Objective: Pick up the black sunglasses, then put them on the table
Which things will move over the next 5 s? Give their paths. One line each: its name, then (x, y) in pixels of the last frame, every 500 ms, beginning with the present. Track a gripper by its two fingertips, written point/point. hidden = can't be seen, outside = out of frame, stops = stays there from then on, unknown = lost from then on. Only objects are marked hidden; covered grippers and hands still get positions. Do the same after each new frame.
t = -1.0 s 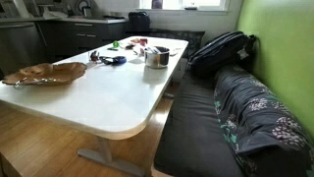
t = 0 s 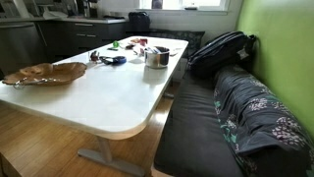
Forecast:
black sunglasses with blue lenses: (107, 60) (107, 60) (107, 60) (107, 60) (107, 60) (104, 57) (101, 52) (79, 52) (68, 56) (62, 60) (63, 62)
gripper: (94, 18)/(82, 15) (107, 35)/(100, 31) (108, 36)/(101, 32) (111, 49)/(108, 43) (111, 59)/(110, 53) (113, 60)/(113, 57) (108, 53)/(108, 53) (84, 51)/(84, 51) (78, 64)/(78, 64) (66, 63)/(66, 62) (68, 63)/(68, 63)

